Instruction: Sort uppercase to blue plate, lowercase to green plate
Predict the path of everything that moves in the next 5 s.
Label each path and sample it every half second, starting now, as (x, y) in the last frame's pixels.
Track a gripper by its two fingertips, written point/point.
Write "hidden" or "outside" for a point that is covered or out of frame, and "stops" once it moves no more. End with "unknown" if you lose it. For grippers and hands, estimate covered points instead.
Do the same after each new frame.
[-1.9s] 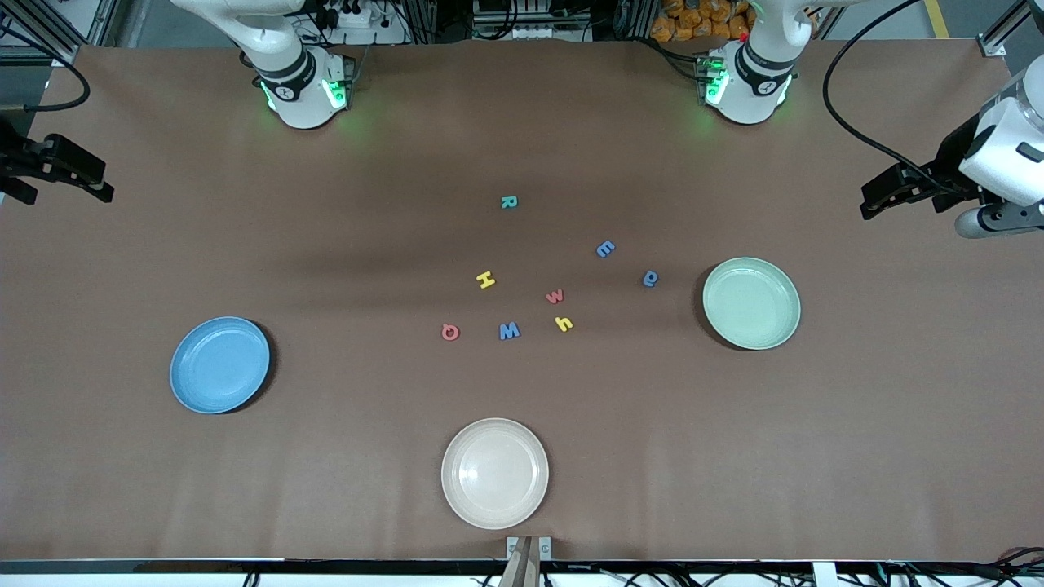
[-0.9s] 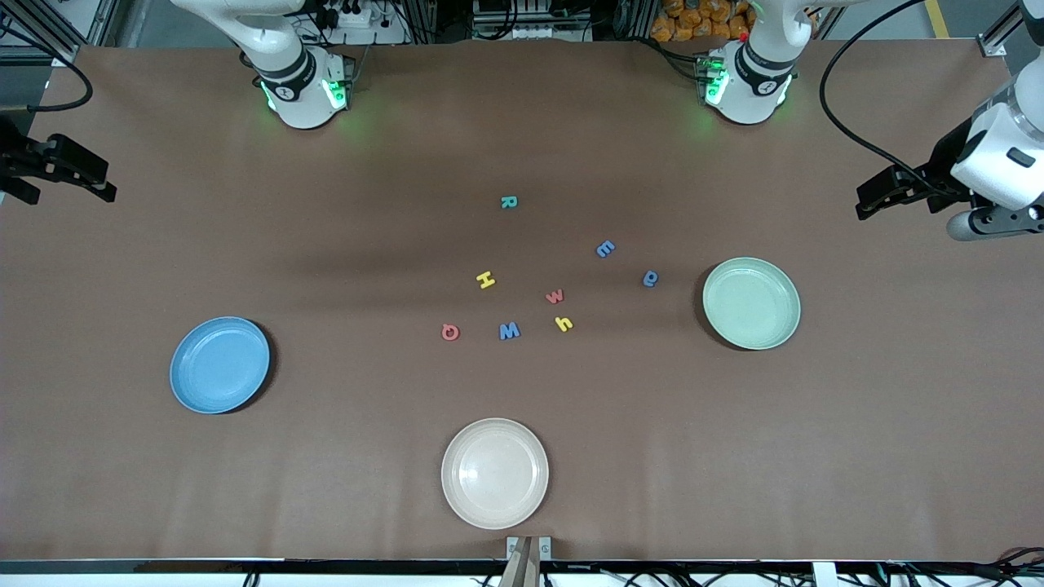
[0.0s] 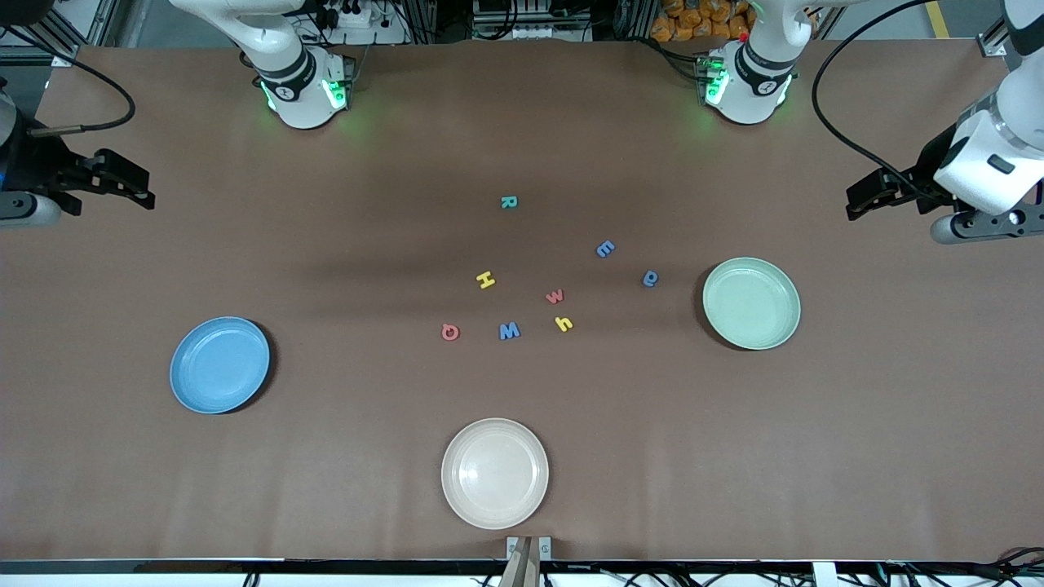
robot's left gripper: (851, 215)/(915, 209) (821, 233)/(881, 227) (769, 248)/(822, 241) (702, 257)/(752, 267) (670, 273)/(714, 293) (652, 276)/(691, 300) (642, 276)/(678, 302) (638, 273)/(673, 299) (633, 271)/(667, 297) (629, 260)/(661, 286) (630, 256)/(661, 281)
robot's right gripper: (86, 210)/(152, 204) (103, 215)/(168, 208) (184, 238)/(244, 233) (206, 247)/(263, 244) (247, 242)/(303, 233) (245, 256)/(302, 247) (264, 272)/(319, 262) (333, 298)/(384, 284) (402, 323)/(446, 310) (403, 329)/(447, 315) (421, 330)/(463, 315)

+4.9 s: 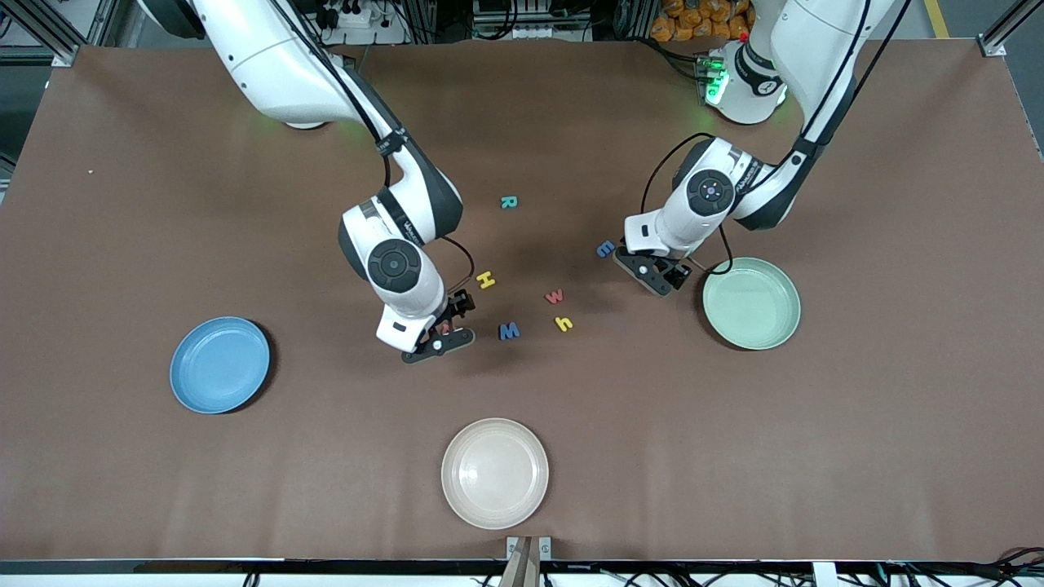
red letter Q: (450, 331) (450, 331) (450, 331) (450, 331) (450, 331) (450, 331) (450, 332) (427, 339) (382, 351) (337, 364) (280, 370)
robot's left gripper: (629, 256)/(661, 282) (634, 258)/(664, 282) (642, 265)/(667, 284) (640, 266)/(667, 284) (639, 271)/(666, 289) (639, 273)/(664, 290) (638, 273)/(661, 289) (641, 275)/(661, 289) (645, 278)/(659, 289) (647, 281)/(657, 287) (665, 284)/(676, 291)
robot's right gripper: (418, 329)/(460, 314) (428, 332)/(469, 316) (429, 332)/(470, 317) (431, 334)/(470, 319) (432, 335)/(471, 320) (431, 333)/(470, 319) (444, 331)/(461, 325) (428, 342)/(444, 337) (371, 356)/(389, 354) (328, 358)/(346, 359) (268, 368)/(286, 367)

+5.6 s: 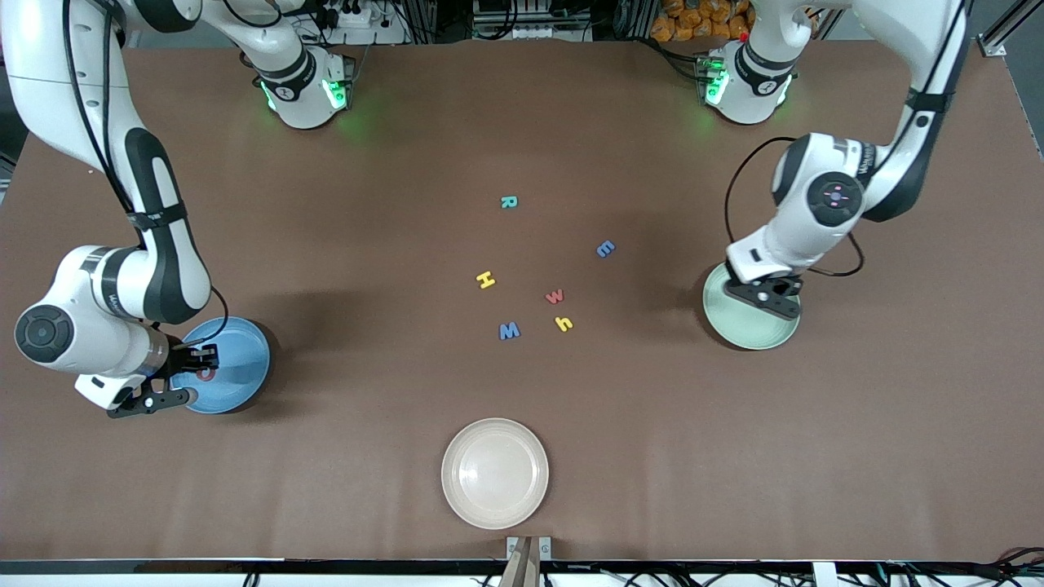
red letter Q: (206, 373) (229, 368) (246, 364) (246, 364) (246, 364) hidden hidden hidden (246, 364) stops
robot's left gripper: (741, 288)/(753, 293) (752, 287)/(765, 291) (742, 294)/(754, 299) (740, 298)/(761, 306) (723, 296)/(746, 305) (662, 272)/(683, 281) (621, 247)/(640, 262) (597, 245)/(615, 262) (588, 237)/(605, 255) stops
robot's right gripper: (197, 368)/(215, 365) (190, 371)/(233, 361) (194, 372)/(240, 360) (205, 370)/(250, 359) (216, 368)/(262, 357) (245, 359)/(290, 351) (269, 348)/(314, 342) (281, 342)/(324, 339) (322, 329)/(365, 329) (374, 309)/(417, 316) (405, 289)/(443, 308)

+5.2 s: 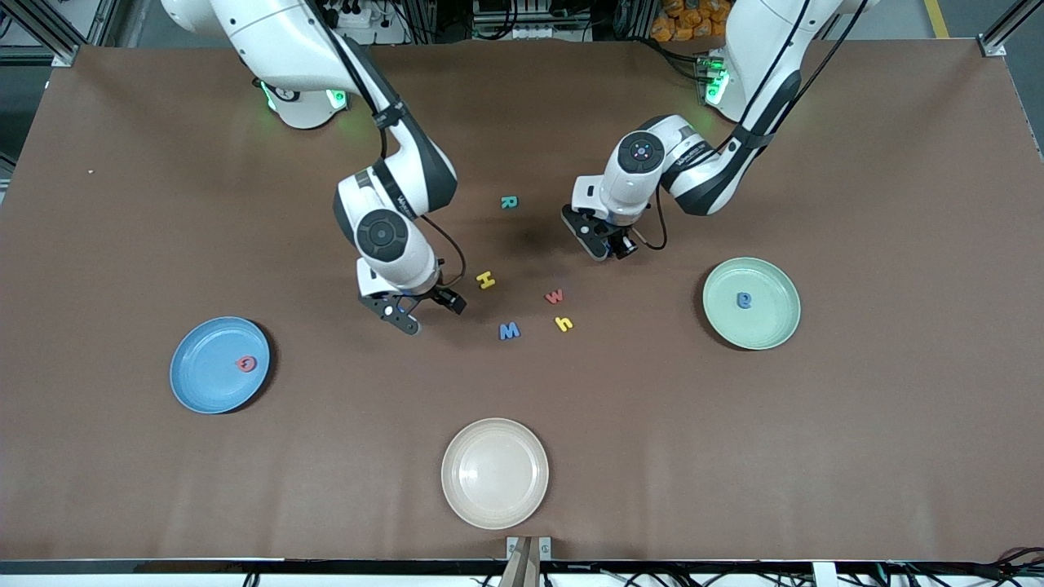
yellow letter H: (485, 279) hidden hidden hidden hidden hidden hidden (449, 302) hidden hidden hidden
robot's left gripper: (595, 235)/(610, 254) (598, 237)/(613, 256) (600, 242)/(611, 256) (601, 246)/(609, 255) (611, 257)/(619, 266) (694, 290)/(704, 299) (755, 299)/(766, 307) (760, 294)/(772, 303) (757, 294)/(779, 309) (735, 303)/(760, 311) (690, 308)/(715, 308)
robot's right gripper: (419, 283)/(453, 306) (455, 271)/(482, 301) (470, 267)/(492, 298) (473, 266)/(494, 297) (475, 264)/(496, 295) (479, 269)/(494, 290) (484, 275)/(492, 286) (439, 292)/(449, 303) (353, 312)/(366, 320) (262, 331)/(277, 335) (214, 333)/(229, 333)

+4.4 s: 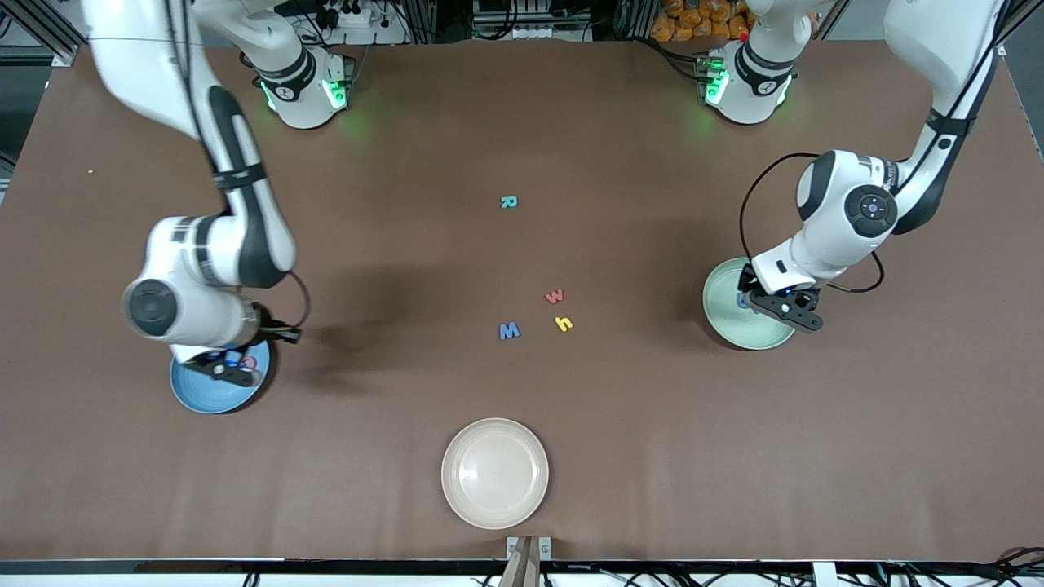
robot's left gripper: (744, 301)/(768, 312) (702, 307)/(728, 309) (642, 308)/(665, 303) (611, 323)/(634, 315) (589, 335)/(613, 327) (566, 335)/(595, 325) (561, 341)/(594, 329) (550, 342)/(585, 327) (541, 334)/(575, 319) stops
robot's right gripper: (278, 328)/(292, 333) (223, 333)/(238, 334) (202, 332)/(235, 332) (201, 333)/(243, 332) (210, 333)/(252, 332) (236, 334)/(279, 331) (245, 334)/(288, 330) (253, 336)/(295, 331) (268, 348)/(308, 345) (282, 350)/(322, 347) (282, 350)/(322, 347)

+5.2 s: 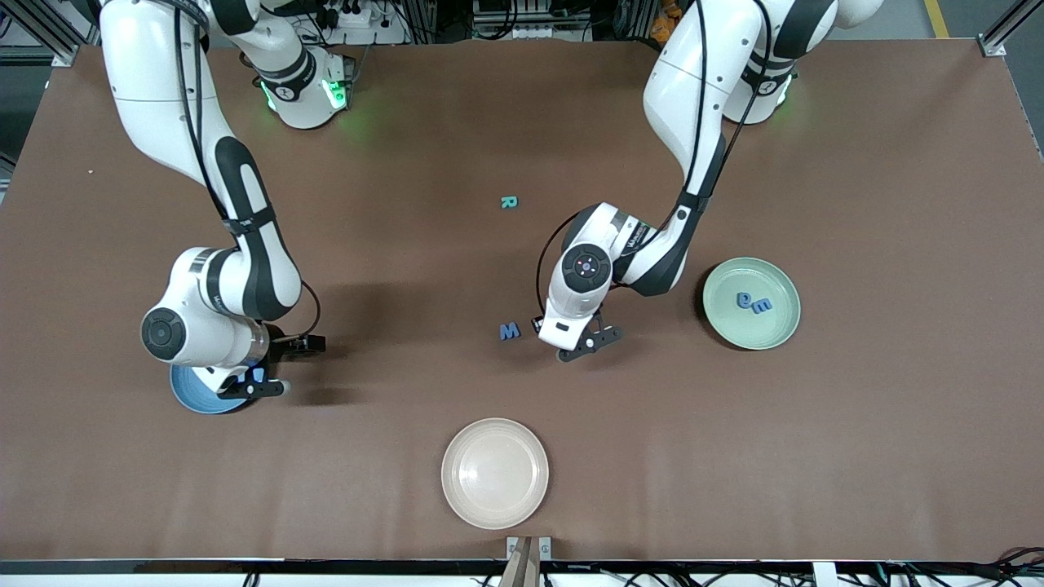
robot's left gripper: (550, 329)/(573, 320) (554, 328)/(569, 322) (557, 326)/(568, 322) (566, 329)/(577, 325) (627, 333)/(639, 330) (712, 317)/(725, 317) (746, 298)/(759, 298) (742, 295)/(757, 296) (734, 295)/(762, 297) (719, 293)/(749, 296) (699, 289)/(730, 296)
robot's right gripper: (282, 350)/(322, 347) (289, 351)/(329, 346) (313, 352)/(353, 346) (341, 351)/(383, 347) (370, 350)/(411, 346) (431, 339)/(473, 334) (463, 329)/(505, 329) (482, 326)/(524, 329) (483, 328)/(524, 332) (497, 332)/(517, 334) (475, 347)/(494, 349)

